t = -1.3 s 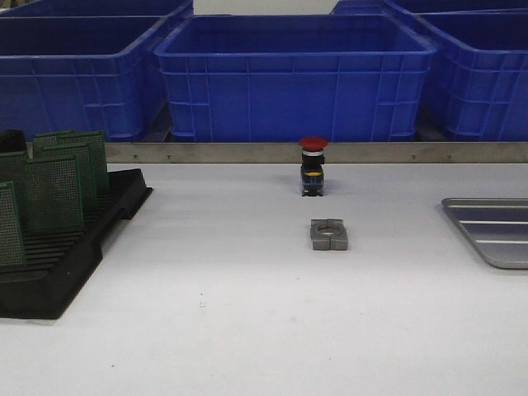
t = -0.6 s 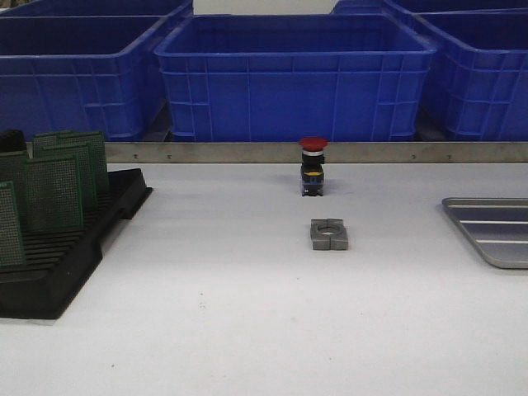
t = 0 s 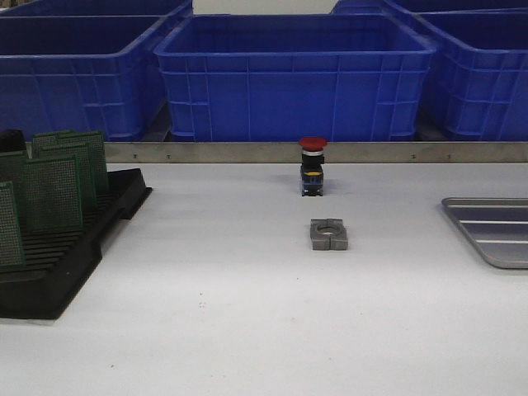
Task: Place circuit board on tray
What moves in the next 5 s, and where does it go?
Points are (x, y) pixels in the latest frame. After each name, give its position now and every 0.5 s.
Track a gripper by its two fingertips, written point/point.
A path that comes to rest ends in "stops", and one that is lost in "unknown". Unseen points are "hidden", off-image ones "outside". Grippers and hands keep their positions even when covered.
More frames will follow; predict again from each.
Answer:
green perforated circuit board: (5, 224) (4, 224) (4, 224) (3, 225) (3, 227) (29, 171) (137, 91) (214, 63) (243, 63) (255, 64) (255, 64)
robot's left gripper: outside outside outside outside outside outside (126, 55)/(126, 55) (235, 39)/(235, 39) stops
robot's right gripper: outside outside outside outside outside outside outside outside outside outside (413, 31)/(443, 37)

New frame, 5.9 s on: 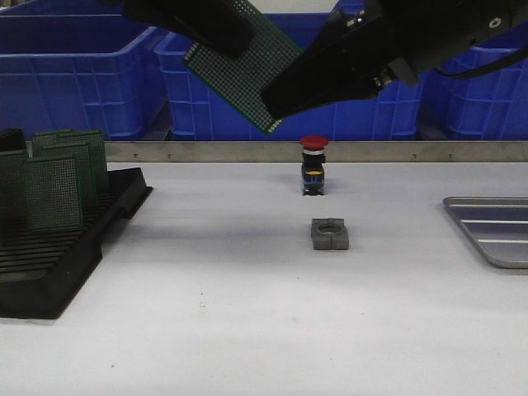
green perforated circuit board: (253, 64) (243, 54) (350, 67) (466, 145) (492, 212) (493, 228) stops
green perforated circuit board: (54, 194) (54, 194) (54, 194) (54, 194) (54, 194) (54, 194) (54, 194) (50, 194) (45, 191) (68, 164) (180, 98)
robot's left gripper: (239, 40)/(239, 40) (241, 39)/(239, 40) (182, 41)/(183, 47) (168, 49)/(167, 58) (168, 49)/(166, 59) (142, 36)/(133, 58) (78, 91)/(54, 121) (66, 146)/(48, 175) (46, 186)/(42, 191) (65, 150)/(64, 150) (176, 80)/(176, 80)
robot's right gripper: (284, 93)/(286, 93) (278, 83)/(278, 83) (373, 89)/(374, 89) (492, 163)/(493, 163) (512, 221)/(524, 228) (526, 229)/outside outside outside outside outside outside

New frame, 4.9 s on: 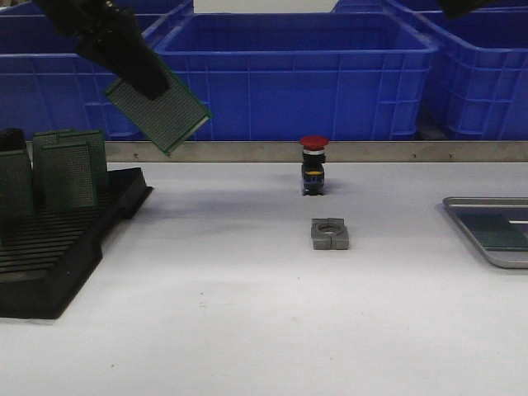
green perforated circuit board: (158, 104) (233, 84) (247, 85) (282, 103) (332, 132) (479, 145) (515, 188) (516, 229) stops
robot's left gripper: (157, 87)/(157, 88) (242, 66)/(242, 66) (254, 67)/(254, 67) (253, 67)/(253, 68) (230, 84)/(229, 93) (229, 85)/(228, 94) (229, 85)/(228, 94) (220, 83)/(224, 85) (108, 7)/(108, 7) outside outside
robot's right gripper: outside (335, 77)/(344, 57) (283, 116)/(298, 111) (285, 114)/(285, 114) (331, 140)/(332, 140) (498, 167)/(499, 168) outside (525, 150)/outside (500, 106)/(500, 107) (488, 13)/(488, 13) outside

